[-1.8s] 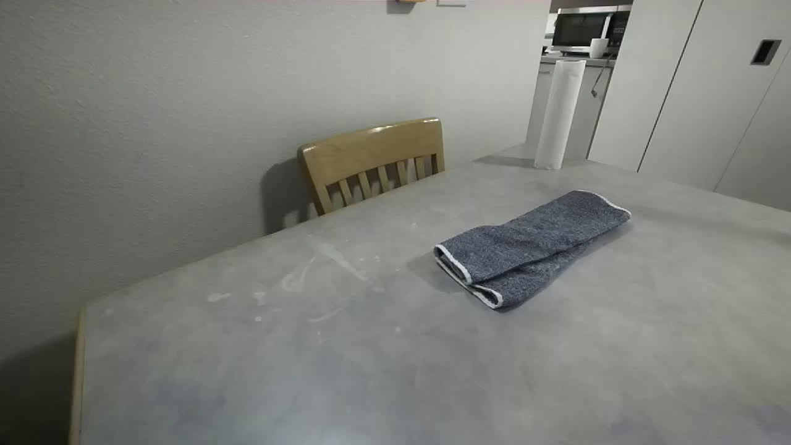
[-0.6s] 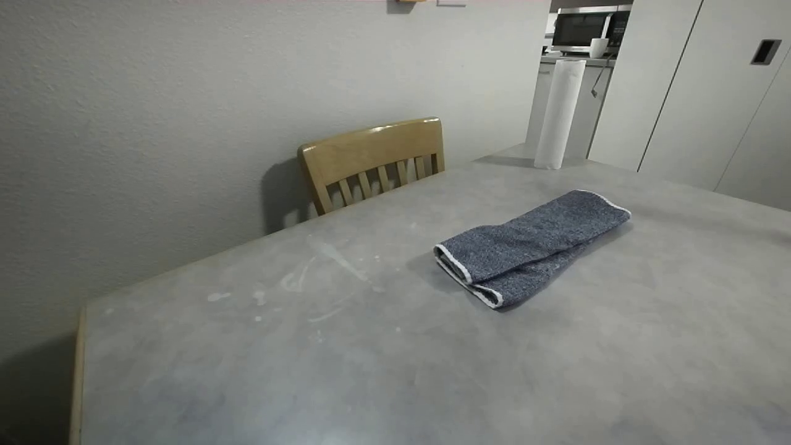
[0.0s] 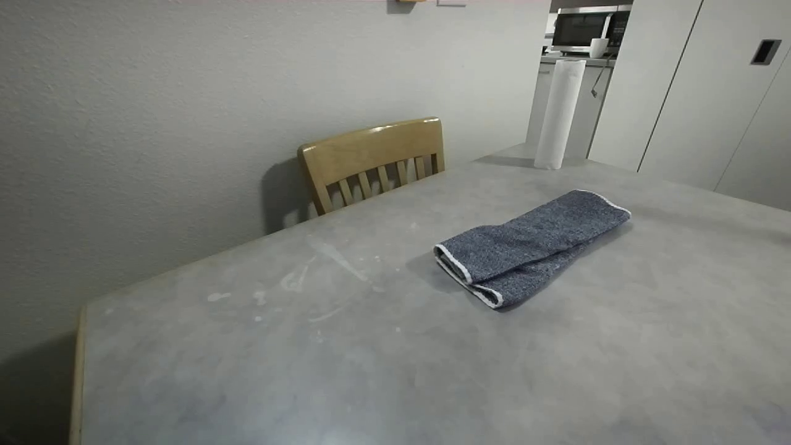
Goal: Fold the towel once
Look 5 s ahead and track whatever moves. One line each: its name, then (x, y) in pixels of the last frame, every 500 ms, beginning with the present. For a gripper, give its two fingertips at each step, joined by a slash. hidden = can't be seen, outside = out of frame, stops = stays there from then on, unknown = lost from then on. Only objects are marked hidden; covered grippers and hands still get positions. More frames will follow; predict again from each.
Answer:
gripper: outside outside outside outside outside/(771, 92) (680, 96)/(653, 112) (649, 113)/(622, 127) (577, 141)/(550, 156) (577, 148)/(551, 166) (537, 175)/(515, 198) (529, 184)/(506, 210)

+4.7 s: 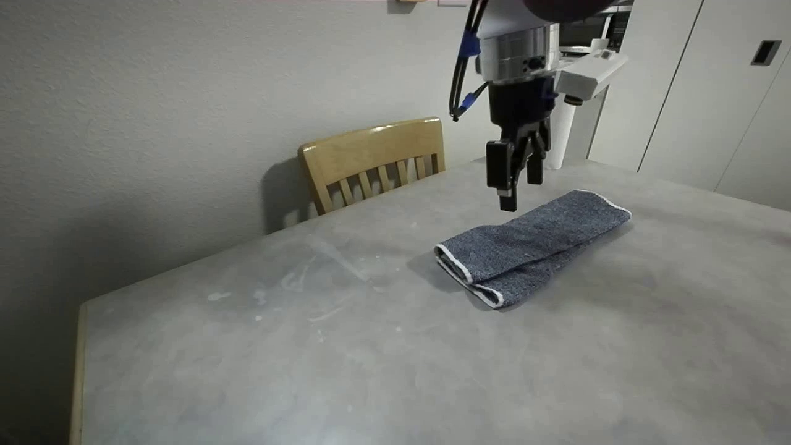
gripper: (532, 183)/(510, 208) (529, 184)/(506, 209) (528, 184)/(505, 209) (524, 189)/(501, 215) (499, 211)/(468, 240) (513, 223)/(465, 257) (510, 235)/(466, 272) (501, 242)/(459, 278) (503, 254)/(462, 291) (505, 262)/(466, 300) (517, 256)/(479, 296)

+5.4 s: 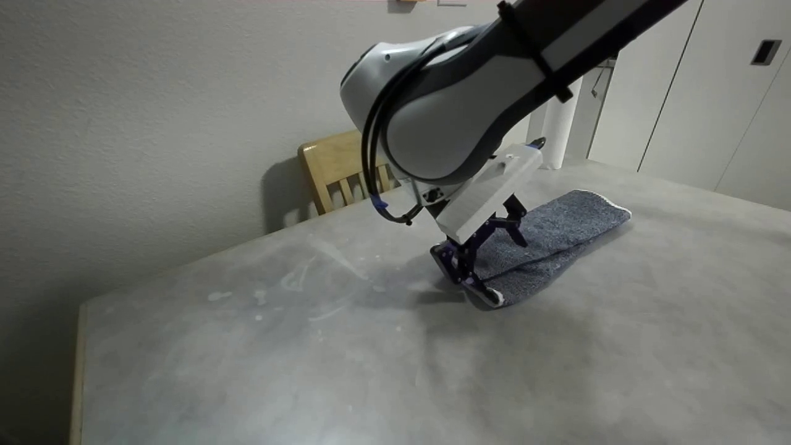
blue-gray towel with white trim: (531, 246) (531, 246) (531, 246) (532, 246) (532, 246) (530, 246) (517, 245) (498, 243) (483, 238) (475, 232) (475, 226)
gripper: (518, 247)/(483, 287) (505, 241)/(468, 279) (493, 248)/(457, 282) (480, 254)/(451, 279) (470, 269)/(461, 276) (464, 270)/(461, 273) (445, 266)/(442, 269) (425, 255)/(422, 258) (394, 228)/(391, 231) (394, 207)/(392, 209) (434, 200)/(433, 203)

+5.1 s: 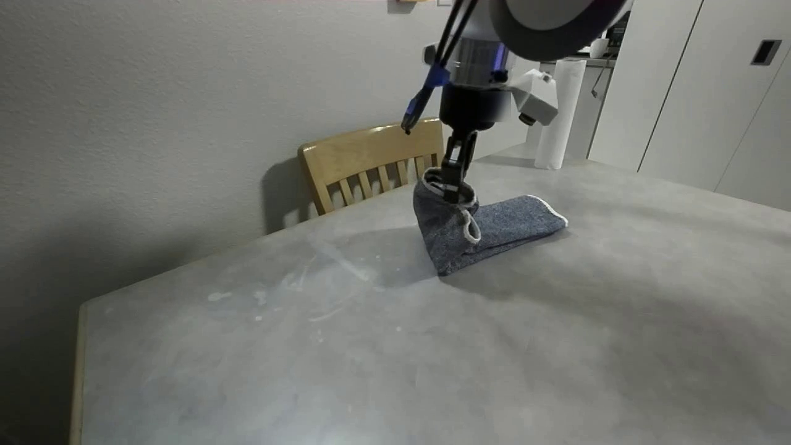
blue-gray towel with white trim: (477, 225) (499, 214) (520, 204) (549, 201) (578, 199) (582, 184) (586, 168) (582, 173) (574, 179) (563, 185) (554, 192)
gripper: (450, 198)/(449, 200) (503, 183)/(502, 185) (544, 166)/(544, 169) (587, 168)/(588, 170) (599, 155)/(602, 157) (615, 119)/(618, 121) (619, 113)/(622, 115) (613, 124)/(616, 126) (596, 127)/(599, 129) (562, 150)/(565, 151) (539, 168)/(541, 170)

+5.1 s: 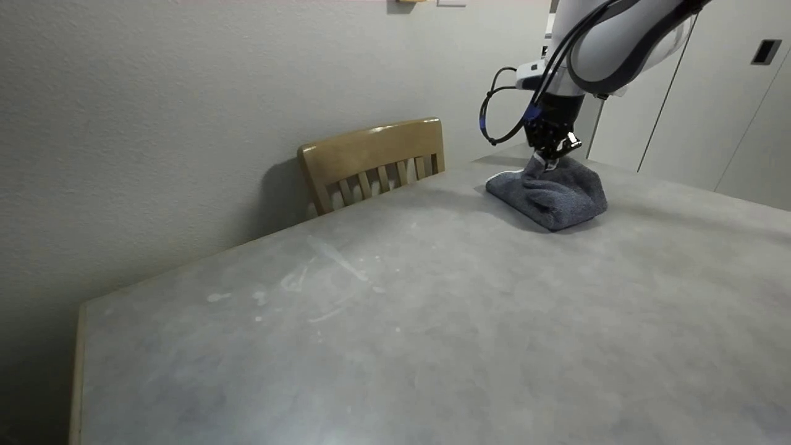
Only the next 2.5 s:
gripper: (539, 167)/(541, 169) (542, 157)/(544, 158) (533, 160)/(548, 171) (525, 127)/(551, 148) (558, 90)/(585, 112) (612, 106)/(643, 126)

